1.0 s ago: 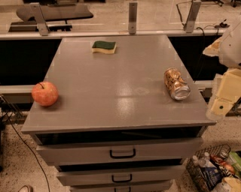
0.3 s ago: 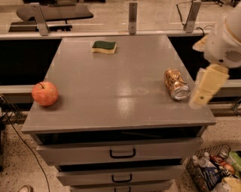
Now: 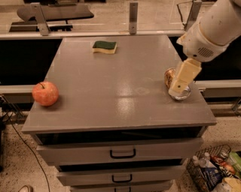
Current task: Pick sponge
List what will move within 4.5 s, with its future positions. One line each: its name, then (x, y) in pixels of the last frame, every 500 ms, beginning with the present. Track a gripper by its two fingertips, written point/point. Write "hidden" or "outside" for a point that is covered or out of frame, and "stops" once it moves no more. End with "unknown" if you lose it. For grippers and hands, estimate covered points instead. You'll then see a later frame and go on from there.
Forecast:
robot gripper: (172, 94)/(172, 83) (157, 85)/(158, 74) (145, 78)/(146, 68) (129, 63)/(132, 55) (117, 49)/(119, 42) (106, 49)/(108, 42) (101, 52)/(104, 44) stops

